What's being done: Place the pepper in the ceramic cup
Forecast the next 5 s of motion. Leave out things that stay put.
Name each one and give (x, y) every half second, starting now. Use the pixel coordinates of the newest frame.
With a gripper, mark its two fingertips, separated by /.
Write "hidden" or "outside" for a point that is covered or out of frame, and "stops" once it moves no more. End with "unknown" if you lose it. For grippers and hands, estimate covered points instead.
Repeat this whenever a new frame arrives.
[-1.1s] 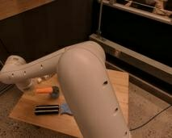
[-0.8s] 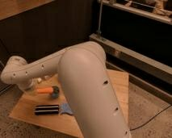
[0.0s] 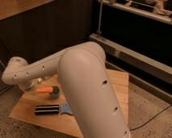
orange toy pepper with green stem: (42, 90) (42, 90) (43, 90) (44, 90) (44, 90) (45, 91) (47, 91) (48, 92) (49, 93) stops
robot's right gripper: (33, 92)/(32, 90) (32, 92)/(32, 89) (34, 92)/(33, 89) (35, 92)/(34, 89) (35, 92)/(34, 90) (36, 94)/(35, 88) (38, 99)/(36, 83) (39, 99)/(36, 80) (39, 99)/(37, 80) (39, 98)/(38, 79) (39, 95)/(42, 75)

